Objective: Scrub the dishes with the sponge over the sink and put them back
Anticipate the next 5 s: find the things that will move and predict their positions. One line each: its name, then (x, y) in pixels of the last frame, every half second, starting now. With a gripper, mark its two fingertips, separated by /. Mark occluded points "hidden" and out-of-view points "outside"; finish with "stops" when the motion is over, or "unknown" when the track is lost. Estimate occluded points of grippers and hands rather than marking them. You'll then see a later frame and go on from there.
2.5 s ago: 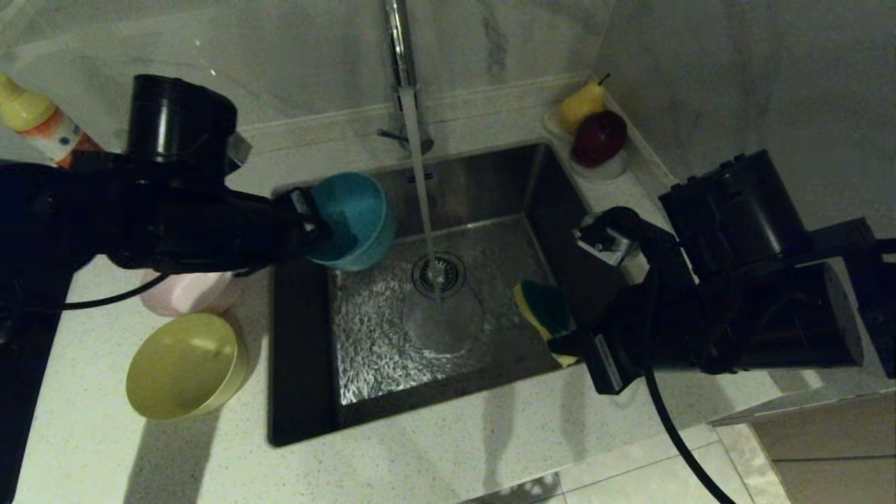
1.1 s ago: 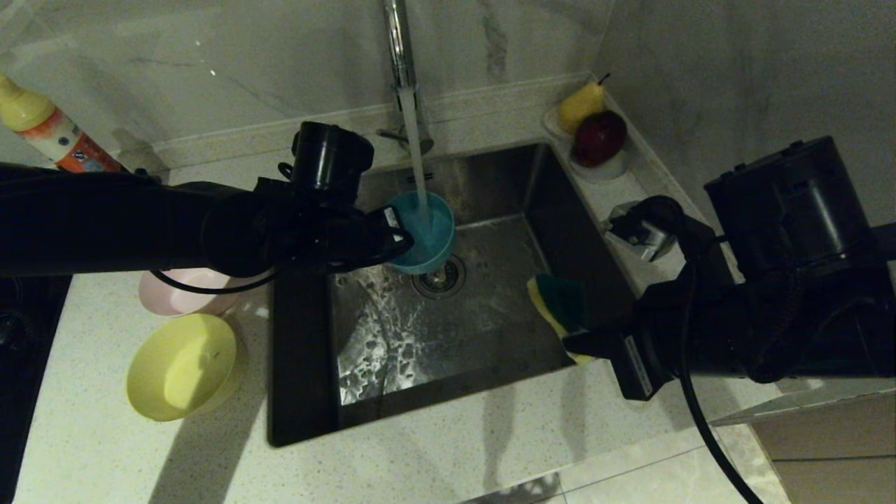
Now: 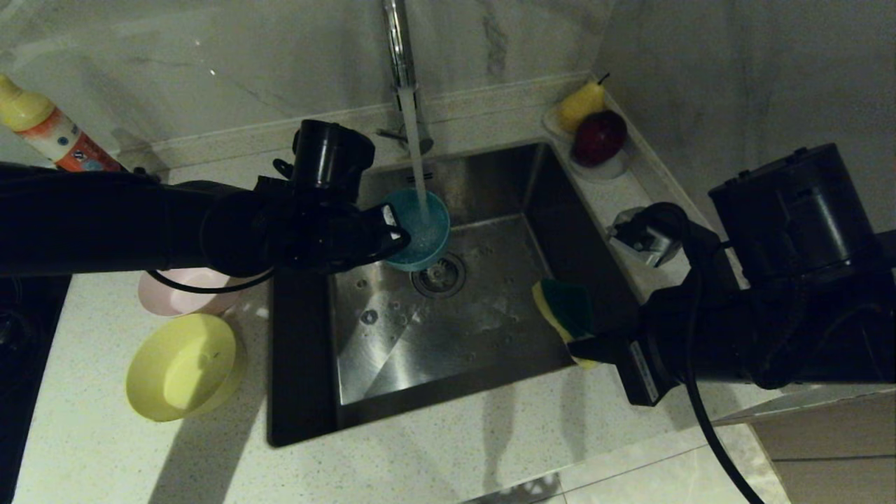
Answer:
blue bowl: (412, 230) (361, 182) (312, 131) (267, 66) (238, 28) (223, 15) (223, 25) (287, 189) (330, 277) (376, 273) (405, 279)
yellow and green sponge: (571, 323) (573, 326) (575, 328) (572, 333) (571, 336) (570, 338) (573, 340) (576, 360) (587, 365) (520, 326) (477, 300)
robot's left gripper: (377, 238)/(379, 237) (331, 186)/(333, 185) (275, 138)/(277, 137) (224, 57)/(227, 57) outside outside outside (257, 184)/(260, 184) (300, 261)/(303, 262) (343, 248)/(345, 248) (375, 265)/(377, 265)
robot's right gripper: (576, 352)/(577, 352) (580, 356)/(581, 355) (581, 358)/(582, 357) (578, 362)/(579, 361) (576, 365)/(578, 364) (575, 370)/(576, 369) (576, 371)/(577, 371) (585, 399)/(586, 397) (592, 408)/(593, 407) (520, 360)/(521, 360) (473, 321)/(474, 322)

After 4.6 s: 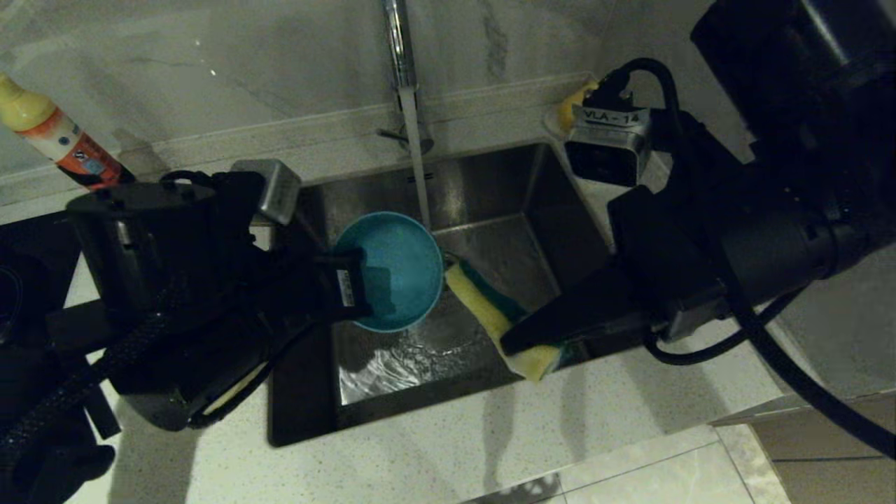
blue bowl: (385, 272) (410, 281) (422, 276) (429, 275) (432, 272) (432, 267) (430, 266) (428, 264) (426, 261) (431, 267) (436, 272)
yellow and green sponge: (507, 318) (470, 295) (462, 292) (466, 283) (473, 272) (465, 270) (459, 269) (458, 267) (457, 265) (456, 259) (455, 254)
robot's left gripper: (352, 252)/(355, 253) (376, 264)/(378, 264) (374, 244)/(377, 245) (394, 257)/(397, 257) (389, 248)/(392, 248) (387, 240)/(390, 240) (388, 244)/(391, 245) (384, 236)/(387, 237) (382, 234)/(385, 234) (390, 249)/(393, 249) (391, 249)/(394, 249)
robot's right gripper: (508, 352)/(509, 353) (468, 319)/(470, 320) (453, 313)/(455, 314) (453, 297)/(454, 298) (471, 282)/(473, 283) (456, 285)/(457, 286) (448, 285)/(450, 286) (456, 285)/(458, 286) (452, 283)/(453, 284) (442, 272)/(443, 273) (446, 264)/(447, 265)

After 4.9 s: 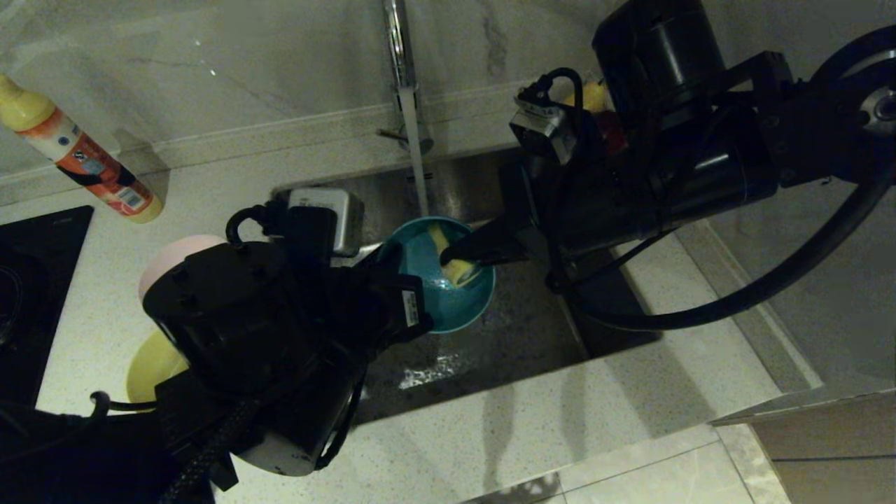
blue bowl: (438, 274) (423, 258) (428, 259) (425, 258) (422, 258) (424, 248) (427, 252) (422, 263) (412, 256) (399, 237) (392, 232)
yellow and green sponge: (455, 253) (454, 257) (447, 270) (457, 258) (468, 247) (446, 265) (437, 267) (444, 255) (446, 261) (459, 261) (496, 243)
robot's left gripper: (392, 250)/(394, 251) (378, 234)/(381, 234) (384, 237)/(386, 237) (382, 244)/(385, 244) (377, 239)/(380, 239) (378, 227)/(381, 227) (381, 230)/(384, 230) (379, 245)/(382, 245) (365, 235)/(368, 235) (360, 219)/(363, 218) (341, 233)/(343, 233)
robot's right gripper: (445, 265)/(447, 265) (459, 281)/(460, 282) (441, 290)/(442, 291) (453, 265)/(455, 266) (470, 249)/(471, 249) (442, 284)/(444, 285) (426, 290)/(427, 290) (436, 255)/(438, 256) (449, 282)/(451, 282) (443, 298)/(445, 298) (517, 226)/(519, 227)

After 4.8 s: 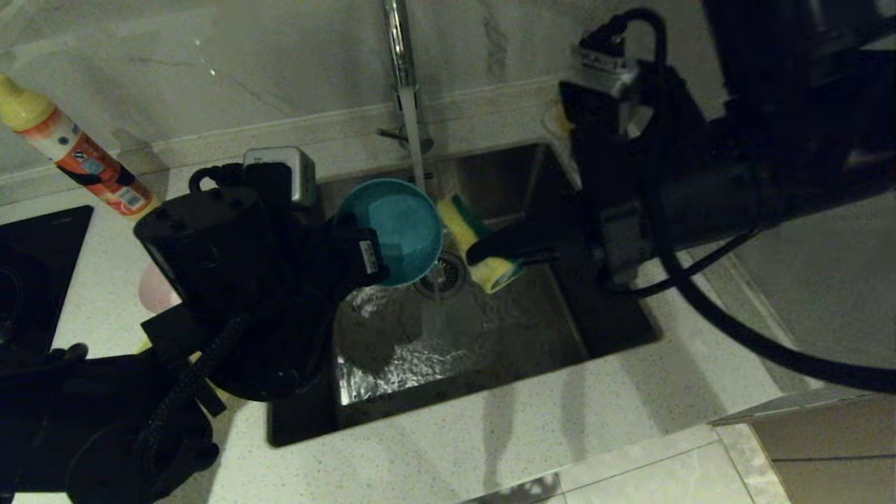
blue bowl: (389, 232) (396, 231) (403, 229) (409, 230) (410, 239) (411, 248) (410, 253) (390, 223) (352, 162) (316, 96) (275, 32)
yellow and green sponge: (480, 244) (520, 242) (559, 240) (591, 238) (592, 239) (593, 239) (593, 239) (591, 240) (585, 246) (578, 253) (572, 262)
robot's left gripper: (346, 220)/(349, 219) (348, 247)/(351, 247) (366, 246)/(368, 246) (377, 240)/(379, 239) (378, 245)/(380, 244) (374, 256)/(376, 255) (378, 264)/(380, 263) (352, 243)/(354, 243) (313, 164)/(315, 163) (276, 95)/(278, 95) (223, 7)/(227, 6)
robot's right gripper: (471, 264)/(472, 265) (568, 219)/(569, 220) (590, 249)/(590, 250) (588, 255)/(589, 256) (589, 257)/(590, 258) (591, 256)/(592, 257) (590, 253)/(591, 254) (589, 258)/(590, 259) (584, 263)/(585, 264) (572, 268)/(573, 269) (568, 284)/(569, 285)

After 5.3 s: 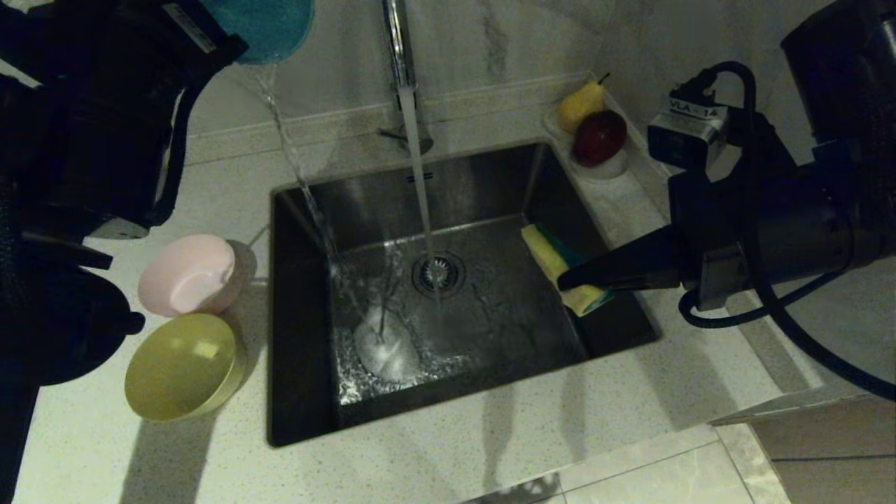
blue bowl: (242, 0) (217, 3) (250, 51) (222, 119) (70, 146) (5, 197) hidden hidden hidden hidden hidden
yellow and green sponge: (568, 269) (565, 274) (574, 278) (597, 292) (612, 286) (620, 288) (623, 293) (624, 296) (629, 294) (635, 292) (637, 291)
robot's left gripper: outside outside (220, 54)/(224, 54) (185, 136)/(188, 135) (3, 165)/(6, 163) outside outside outside outside outside outside
robot's right gripper: (565, 287)/(566, 288) (561, 295)/(562, 296) (571, 298)/(571, 299) (596, 311)/(596, 311) (612, 303)/(613, 304) (620, 307)/(621, 308) (623, 314)/(624, 314) (623, 315)/(624, 315) (629, 312)/(629, 313) (636, 312)/(636, 312) (640, 310)/(640, 311)

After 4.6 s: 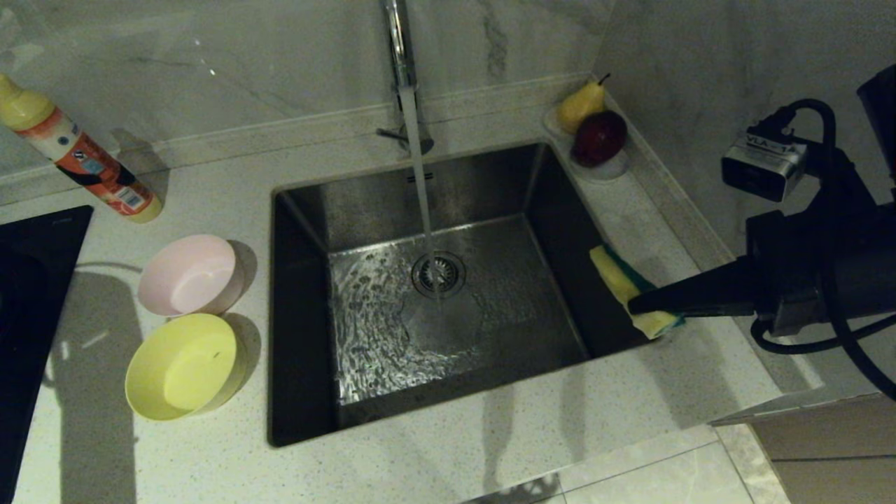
yellow and green sponge: (636, 291) (638, 291) (636, 294) (633, 301) (634, 305) (641, 304) (645, 304) (647, 307) (644, 308) (647, 308) (652, 313)
robot's left gripper: outside outside outside outside outside outside (55, 253)/(71, 244) (82, 277)/(138, 247) (95, 292)/(162, 256) (111, 309)/(179, 269) (115, 311)/(182, 272)
robot's right gripper: (637, 311)/(637, 312) (639, 310)/(640, 310) (637, 313)/(638, 314) (633, 323)/(634, 324) (635, 325)/(636, 325) (644, 324)/(644, 325) (645, 321)/(646, 322) (646, 329)/(647, 330) (645, 329)/(646, 330) (649, 329)/(649, 329) (653, 333)/(653, 333)

